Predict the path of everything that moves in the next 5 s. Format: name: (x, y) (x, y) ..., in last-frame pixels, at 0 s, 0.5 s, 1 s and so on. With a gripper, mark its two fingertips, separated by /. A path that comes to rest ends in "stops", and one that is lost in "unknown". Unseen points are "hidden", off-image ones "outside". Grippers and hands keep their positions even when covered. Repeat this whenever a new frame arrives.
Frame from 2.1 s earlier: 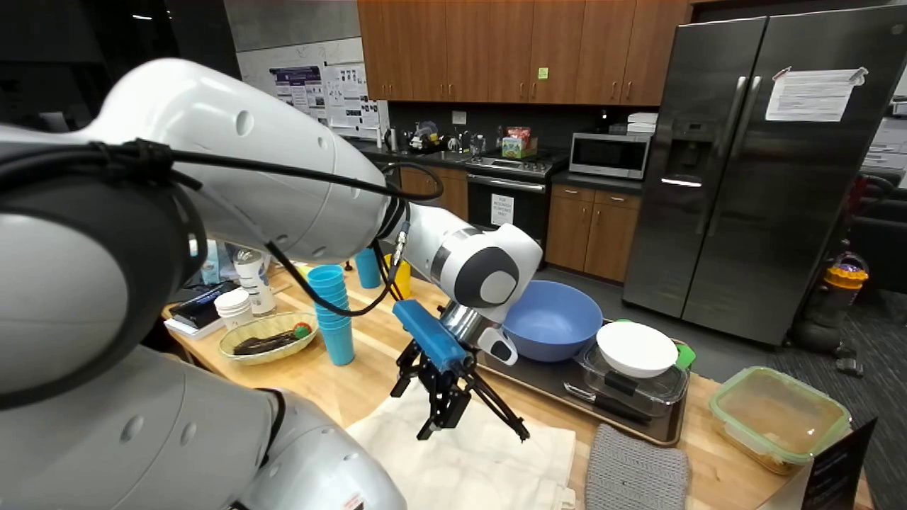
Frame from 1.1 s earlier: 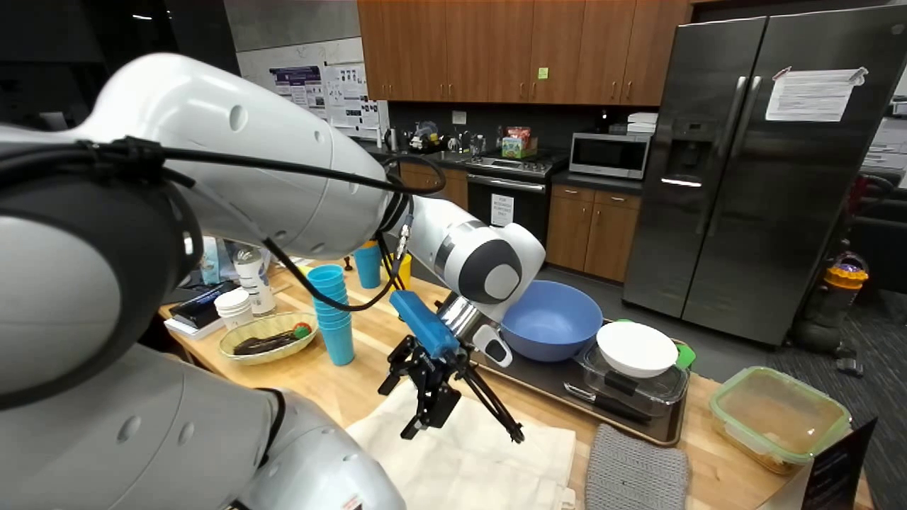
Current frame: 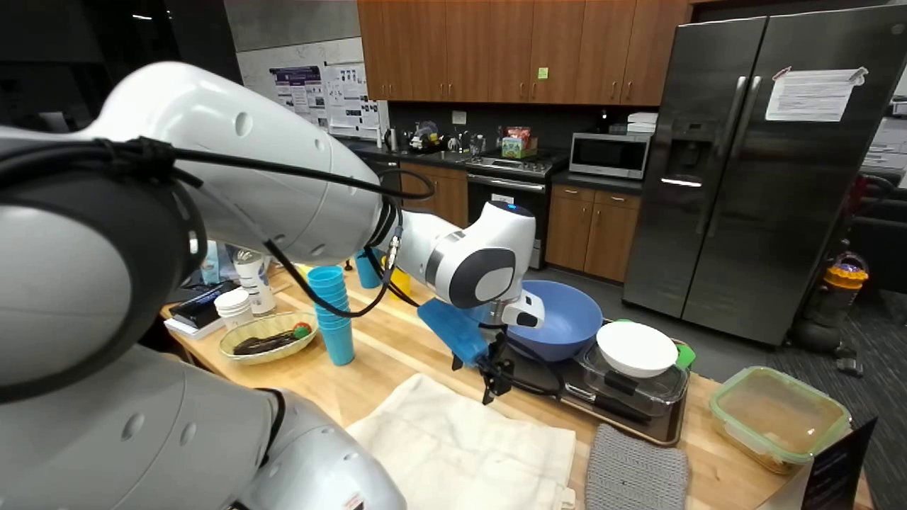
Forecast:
gripper: (486, 402)/(458, 371) (486, 402)/(457, 371) (484, 401)/(455, 371) (467, 394)/(437, 362) (476, 387)/(446, 356) (482, 380)/(451, 350) (478, 382)/(447, 352) (471, 387)/(435, 360) (468, 395)/(427, 374) (477, 403)/(432, 389) (485, 405)/(439, 389)

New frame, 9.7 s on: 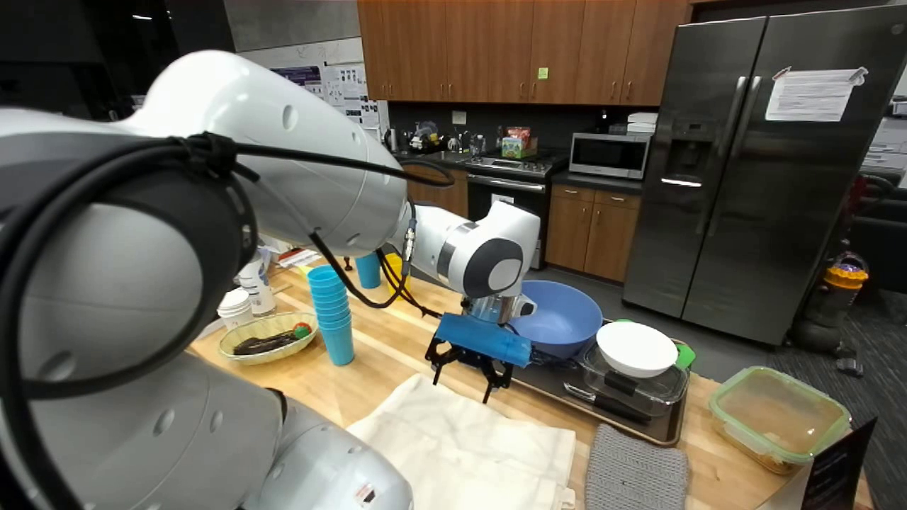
gripper: (483, 401)/(438, 385) (481, 398)/(437, 381) (482, 399)/(438, 381) (478, 404)/(435, 384) (474, 402)/(431, 383) (455, 410)/(414, 391) (462, 411)/(418, 396) (463, 412)/(417, 398) (462, 412)/(416, 398) (474, 405)/(427, 396) (523, 365)/(480, 369)

